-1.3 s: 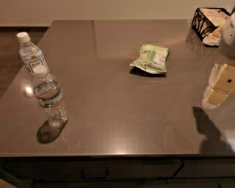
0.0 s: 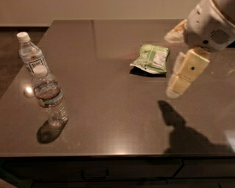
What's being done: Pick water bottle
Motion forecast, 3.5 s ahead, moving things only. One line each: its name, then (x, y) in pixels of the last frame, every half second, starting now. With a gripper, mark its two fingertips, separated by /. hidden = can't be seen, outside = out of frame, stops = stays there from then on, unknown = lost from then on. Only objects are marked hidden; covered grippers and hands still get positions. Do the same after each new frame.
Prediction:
clear water bottle with red-edged label: (50, 97) (50, 97) (50, 97) (50, 97) (49, 97) (49, 96) (55, 86) (72, 58)
robot gripper: (172, 94)/(167, 38) (131, 98)/(127, 39) (90, 114)/(85, 50) (64, 127)/(58, 63) (44, 125)/(43, 65) (41, 105)/(43, 82) (46, 90)/(49, 70) (66, 63)/(67, 43)

